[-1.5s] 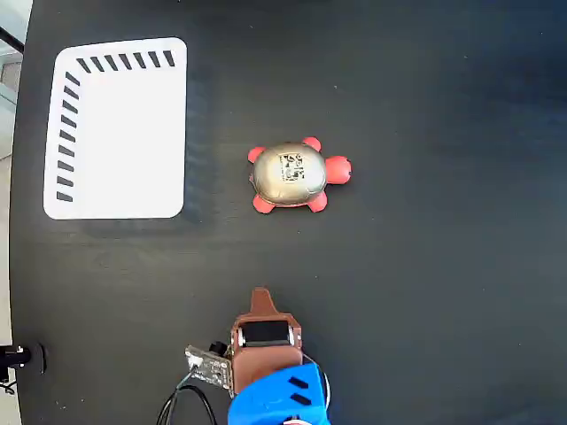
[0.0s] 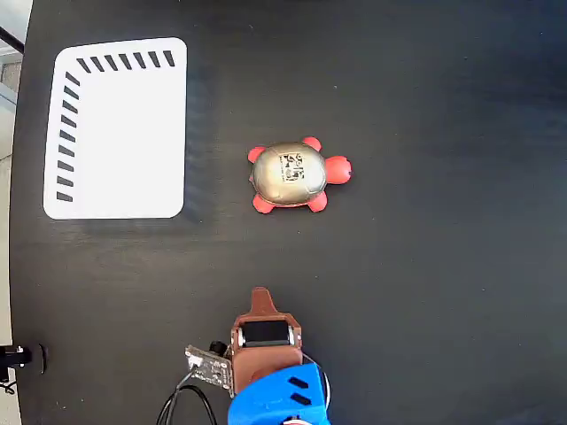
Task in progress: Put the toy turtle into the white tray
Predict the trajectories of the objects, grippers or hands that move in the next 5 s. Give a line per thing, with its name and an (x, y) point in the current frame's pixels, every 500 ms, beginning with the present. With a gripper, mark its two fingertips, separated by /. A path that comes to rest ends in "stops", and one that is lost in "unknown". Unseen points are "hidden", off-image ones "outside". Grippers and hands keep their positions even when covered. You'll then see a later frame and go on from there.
brown robot gripper: (260, 289)/(261, 295) (260, 289)/(261, 295) (260, 289)/(261, 295) (260, 289)/(261, 295) (260, 289)/(261, 295) (260, 289)/(261, 295) (260, 289)/(261, 295) (260, 289)/(260, 295) (259, 289)/(259, 295) (257, 288)/(258, 295) (251, 276)/(253, 284)

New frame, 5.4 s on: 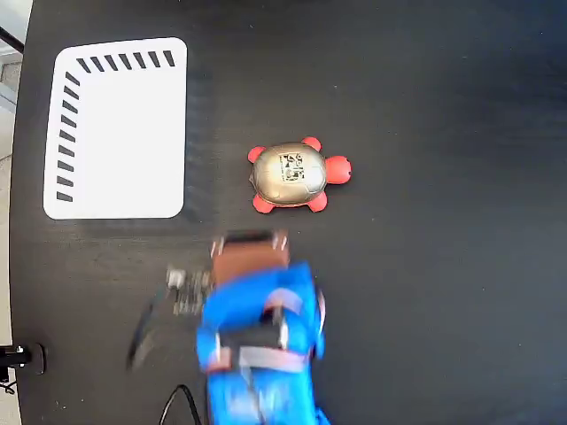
red toy turtle with gold shell: (296, 174) (296, 174) (296, 174) hidden (296, 174) (296, 175) (297, 176) (270, 161) (207, 138) (115, 123) (111, 127)
brown robot gripper: (252, 248)/(253, 258) (260, 182)/(264, 229) (267, 117)/(276, 200) (274, 120)/(282, 202) (280, 125)/(286, 205) (288, 129)/(291, 207) (290, 140)/(291, 208) (259, 128)/(267, 196) (190, 105)/(211, 177) (88, 90)/(121, 155) (84, 93)/(119, 158)

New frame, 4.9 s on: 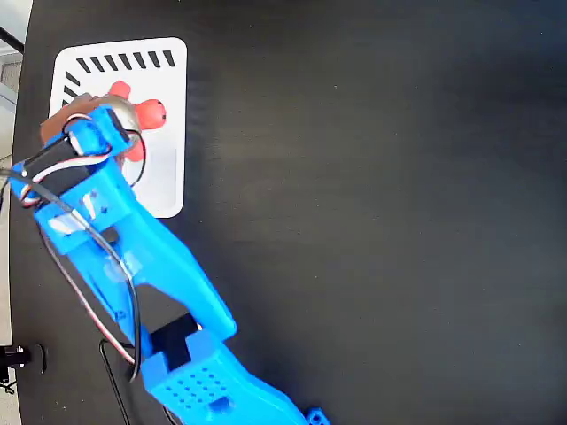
red toy turtle with gold shell: (109, 129) (116, 120) (120, 135) (125, 150) stops
brown robot gripper: (83, 96)/(118, 159) (87, 85)/(123, 156) (91, 99)/(123, 162) (102, 118)/(129, 171) (217, 182)/(224, 211) (234, 222)/(238, 242) (250, 262)/(253, 274) (262, 289)/(263, 295) stops

